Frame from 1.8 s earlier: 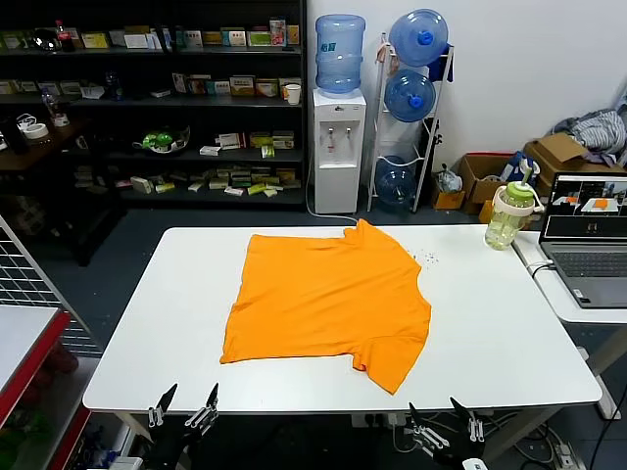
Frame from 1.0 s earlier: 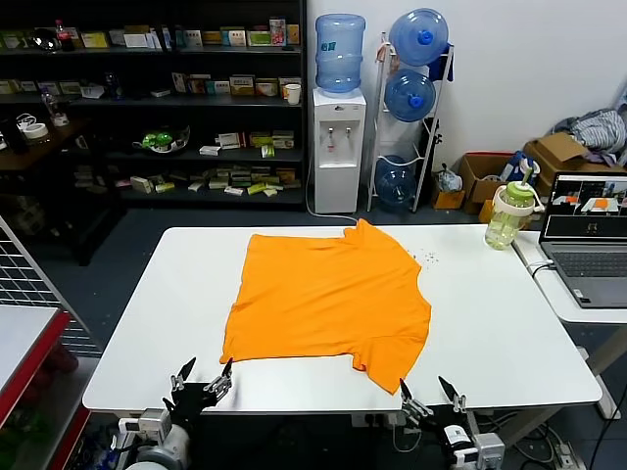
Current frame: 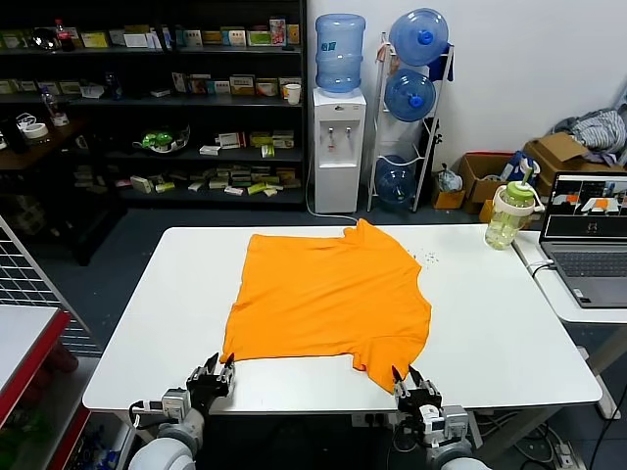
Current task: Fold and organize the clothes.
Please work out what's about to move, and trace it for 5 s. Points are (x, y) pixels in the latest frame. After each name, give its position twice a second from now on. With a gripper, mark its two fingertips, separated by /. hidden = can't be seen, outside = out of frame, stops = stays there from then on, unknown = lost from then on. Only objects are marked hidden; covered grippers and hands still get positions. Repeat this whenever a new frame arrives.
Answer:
orange T-shirt: (333, 302) (333, 302) (337, 318) (337, 319) (333, 303) (331, 294) stops
robot's left gripper: (216, 352)/(233, 352) (225, 353)/(227, 353) (219, 363)/(221, 363) (223, 360)/(225, 360) (223, 311)/(225, 311) (218, 300)/(224, 300) (208, 313)/(234, 314) (216, 331)/(250, 331) (219, 328)/(247, 327) (230, 327)/(238, 327) (227, 325)/(229, 325)
robot's right gripper: (409, 369)/(395, 370) (408, 368)/(405, 368) (426, 390)/(422, 390) (429, 366)/(426, 366) (422, 313)/(419, 312) (412, 292)/(402, 291) (434, 305)/(404, 307) (435, 333)/(401, 339) (425, 339)/(410, 341) (421, 340)/(418, 341) (429, 339)/(426, 340)

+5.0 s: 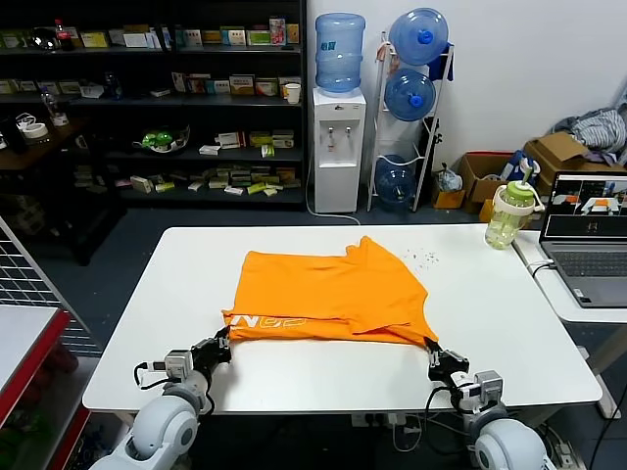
orange T-shirt: (329, 296) (326, 308) (327, 333) stops
robot's left gripper: (227, 325)/(229, 325) (214, 335)/(216, 335) (213, 363)/(218, 363) (196, 342)/(223, 343) (198, 273)/(230, 272) (212, 267)/(242, 265) (219, 277)/(248, 276) (226, 276)/(250, 276) (235, 275)/(241, 275) (235, 275)/(236, 275) (228, 278)/(230, 278)
robot's right gripper: (429, 339)/(426, 340) (443, 359)/(440, 360) (451, 386)/(444, 386) (462, 343)/(433, 347) (434, 263)/(402, 263) (398, 254)/(369, 255) (384, 260)/(356, 262) (377, 268)/(355, 270) (369, 270)/(364, 270) (371, 263)/(368, 263) (387, 273)/(385, 273)

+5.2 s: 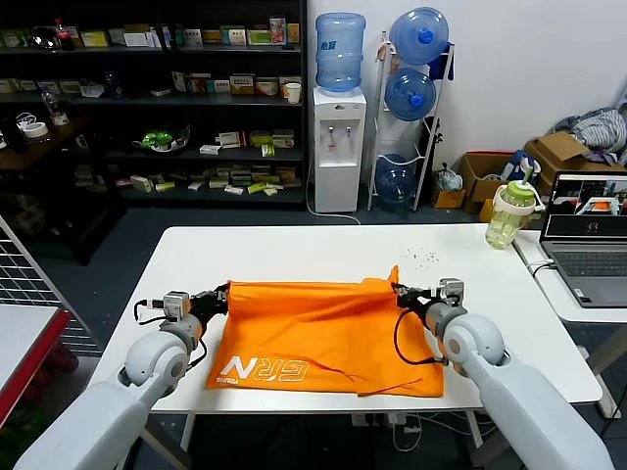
orange T-shirt: (326, 337) (326, 350) (327, 354) (327, 354) (321, 354) (291, 353) (261, 351) (215, 348) (209, 345) (236, 347) (237, 347)
robot's left gripper: (227, 282)/(229, 282) (232, 305)/(234, 305) (231, 319)/(242, 320) (220, 331)/(250, 335) (216, 343)/(242, 345) (227, 345)/(233, 346) (204, 335)/(207, 335) (114, 315)/(117, 315) (149, 315)/(152, 315) (244, 323)/(247, 323) (262, 319)/(273, 318)
robot's right gripper: (395, 288)/(393, 288) (400, 320)/(397, 320) (408, 329)/(393, 330) (426, 327)/(393, 329) (432, 329)/(398, 330) (433, 333)/(398, 334) (426, 331)/(392, 332) (414, 332)/(381, 334) (411, 340)/(377, 342) (412, 349)/(378, 350) (410, 348)/(376, 349)

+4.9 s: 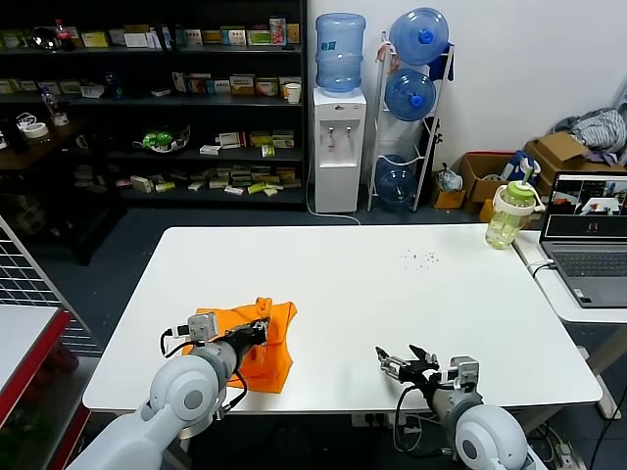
orange T-shirt: (237, 347) (237, 347) (237, 347) (237, 347) (236, 346) (218, 342) (177, 331) (217, 329) (271, 325) (320, 321) (330, 323)
robot's left gripper: (263, 319)/(270, 318) (214, 320)/(241, 317) (171, 333)/(203, 332) (180, 336)/(203, 336) (197, 334)/(201, 334) (187, 323)/(189, 323) (127, 299)/(130, 299) (170, 312)/(172, 312) (308, 303)/(310, 303) (370, 301)/(372, 301) (379, 291)/(394, 290)
robot's right gripper: (411, 348)/(377, 350) (408, 348)/(375, 350) (409, 350)/(375, 351) (408, 349)/(375, 350) (408, 350)/(375, 351) (409, 347)/(375, 349) (408, 342)/(375, 344) (423, 340)/(388, 342) (454, 355)/(416, 354) (460, 355)/(422, 354) (459, 342)/(422, 343)

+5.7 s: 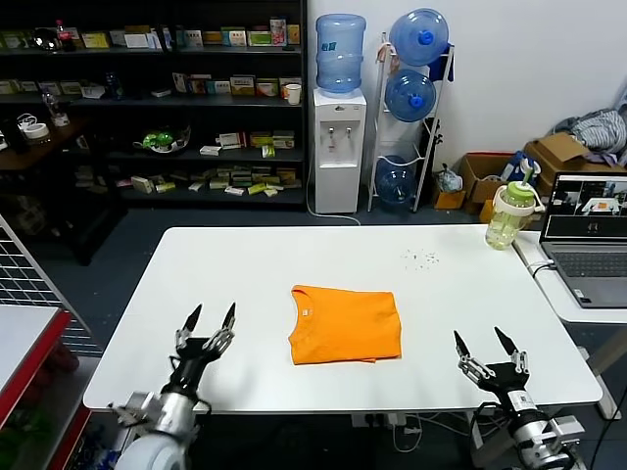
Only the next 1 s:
robot's left gripper: (212, 296)/(245, 293) (172, 322)/(211, 326) (165, 331)/(206, 335)
robot's right gripper: (493, 328)/(453, 331) (516, 337)/(471, 340) (516, 340)/(470, 343)

